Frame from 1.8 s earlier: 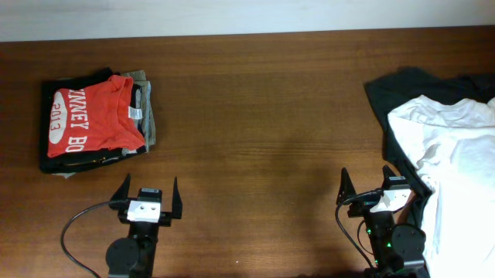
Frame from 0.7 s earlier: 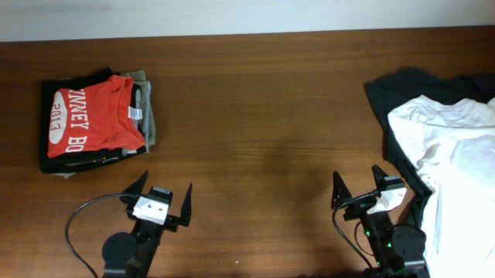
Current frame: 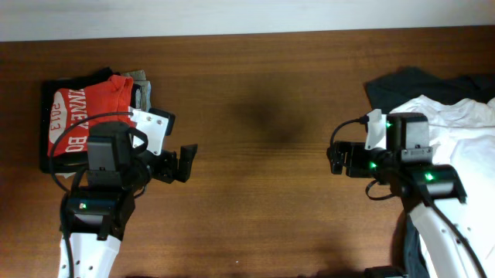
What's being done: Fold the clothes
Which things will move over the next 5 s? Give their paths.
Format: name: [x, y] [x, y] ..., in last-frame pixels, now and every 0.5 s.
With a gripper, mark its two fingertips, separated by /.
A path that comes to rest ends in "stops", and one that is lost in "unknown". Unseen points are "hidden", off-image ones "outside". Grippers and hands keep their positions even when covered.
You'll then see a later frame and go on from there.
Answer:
white t-shirt: [456, 178] [456, 178] [453, 175] [453, 168] [385, 170] [321, 171] [269, 174] [269, 174] [261, 167] [238, 150] [253, 137]
robot's left gripper: [154, 135]/[194, 147] [161, 137]/[199, 149] [168, 139]/[202, 149] [166, 138]/[201, 148] [123, 95]/[170, 104] [208, 115]/[236, 132] [159, 142]/[159, 142] [202, 93]/[222, 106] [198, 105]/[198, 105] [139, 67]/[164, 71] [114, 51]/[151, 56]
robot's right gripper: [329, 151]/[366, 152] [329, 149]/[365, 152] [415, 134]/[438, 158] [447, 137]/[447, 137] [223, 156]/[237, 148] [337, 128]/[370, 132] [332, 127]/[364, 135] [342, 126]/[373, 137] [343, 130]/[374, 141] [334, 120]/[353, 128] [396, 61]/[409, 68]

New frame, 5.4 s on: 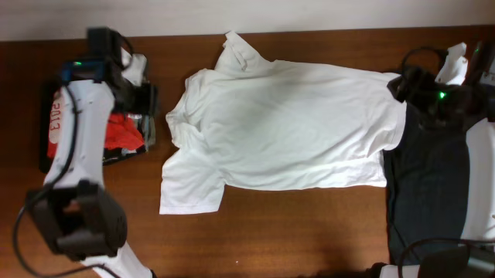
white t-shirt: [272, 127] [270, 130] [265, 134] [262, 140] [263, 142] [262, 146] [261, 147] [253, 145] [251, 145] [253, 143] [257, 141]
robot's left gripper: [135, 108]/[159, 108] [162, 155]/[162, 155] [130, 146]/[150, 141] [125, 156]/[149, 150] [158, 203]/[164, 201] [153, 219]/[153, 219] [151, 119]/[160, 118] [161, 114]/[161, 114] [161, 96]/[177, 95] [171, 99]/[189, 100] [170, 98]/[188, 99]
robot's right gripper: [387, 86]/[409, 100] [367, 136]/[387, 148] [333, 198]/[334, 198] [366, 185]/[397, 199] [366, 172]/[396, 185] [362, 165]/[390, 178] [360, 158]/[388, 171] [358, 136]/[383, 150] [390, 136]/[399, 142] [367, 102]/[382, 108] [370, 89]/[370, 89]

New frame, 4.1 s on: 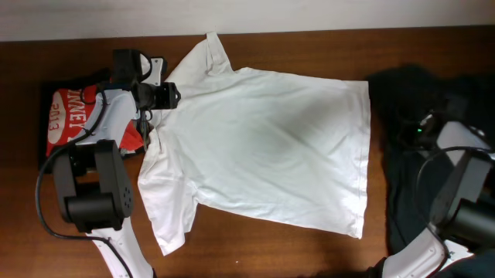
white t-shirt: [251, 145] [254, 143] [258, 140] [261, 139] [263, 140] [265, 142] [266, 143] [261, 146] [257, 147] [256, 142] [255, 141]
robot's left gripper: [164, 97]/[180, 97] [171, 101]/[189, 101] [172, 98]/[191, 99] [148, 134]/[174, 135] [156, 186]/[178, 183] [153, 201]/[162, 199] [159, 225]/[169, 221] [141, 200]/[142, 200] [132, 198]/[156, 190] [145, 197]/[168, 188] [168, 223]/[189, 219]
robot's right gripper: [405, 142]/[408, 144] [354, 106]/[372, 113] [374, 86]/[386, 91] [368, 148]/[385, 159] [383, 192]/[391, 202] [385, 177]/[398, 192] [384, 175]/[397, 190] [384, 175]/[397, 190] [356, 216]/[370, 233] [371, 194]/[371, 194] [380, 179]/[380, 179]

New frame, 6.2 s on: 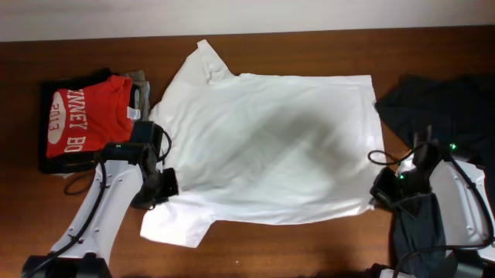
white t-shirt: [259, 147] [262, 132] [265, 120] [265, 120] [265, 120] [265, 120] [265, 120] [264, 121] [260, 123] stops
robot's left gripper: [164, 202]/[164, 202] [170, 136]/[171, 136] [178, 172]/[203, 172] [195, 134]/[195, 134] [183, 143]/[204, 149] [191, 148]/[191, 148] [165, 107]/[198, 120] [155, 163]/[155, 163] [148, 172]/[148, 172] [138, 170]/[151, 168] [138, 169]/[151, 168]
robot's right gripper: [371, 203]/[371, 204] [365, 146]/[366, 147] [349, 145]/[364, 158] [350, 145]/[364, 157] [349, 145]/[364, 158] [349, 145]/[364, 158] [351, 146]/[366, 159] [360, 164]/[383, 179] [373, 191]/[377, 194] [350, 148]/[359, 153] [356, 111]/[376, 123]

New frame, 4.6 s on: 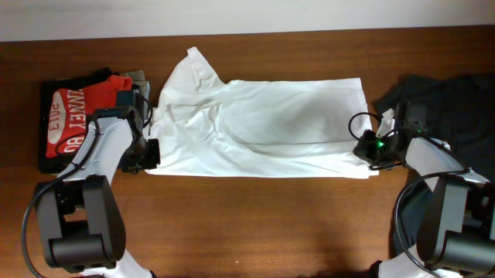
white t-shirt: [256, 126] [257, 122] [257, 121] [258, 120] [258, 119] [257, 120] [261, 127] [265, 132] [265, 132] [263, 133] [256, 136]
robot's left gripper: [138, 170]/[151, 168] [136, 170]/[154, 167] [176, 132]/[198, 139] [183, 123]/[210, 133] [199, 108]/[215, 117] [192, 108]/[192, 108] [179, 106]/[195, 112] [177, 112]/[196, 119] [192, 102]/[192, 102] [160, 124]/[189, 133] [151, 179]/[152, 179]
robot's right gripper: [354, 150]/[355, 151] [359, 116]/[378, 128] [361, 129]/[368, 133] [364, 101]/[378, 111] [363, 147]/[370, 153] [365, 149]/[376, 157] [377, 184]/[380, 186] [372, 169]/[383, 177] [369, 166]/[379, 173] [357, 177]/[368, 185] [379, 175]/[392, 187]

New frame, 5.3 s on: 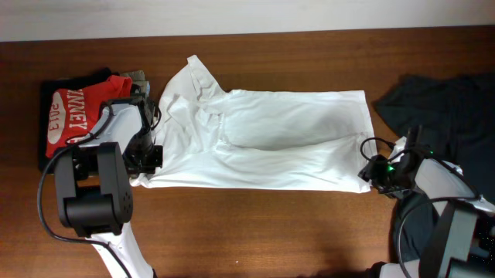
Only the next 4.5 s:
white t-shirt: [251, 138] [262, 153] [263, 153] [264, 154] [265, 153] [269, 158] [268, 165] [261, 173] stops
robot's left gripper: [142, 180]/[149, 180] [130, 185]/[162, 184] [195, 80]/[216, 87] [225, 103]/[225, 103] [218, 90]/[218, 90] [210, 97]/[210, 97] [195, 139]/[195, 139] [181, 138]/[200, 143] [175, 153]/[195, 155] [189, 172]/[201, 173]
robot's right gripper: [359, 175]/[372, 184] [384, 193]/[396, 201] [385, 145]/[402, 157] [386, 144]/[402, 156] [378, 114]/[392, 122] [371, 120]/[371, 120] [387, 175]/[388, 176] [380, 178]/[394, 187] stops

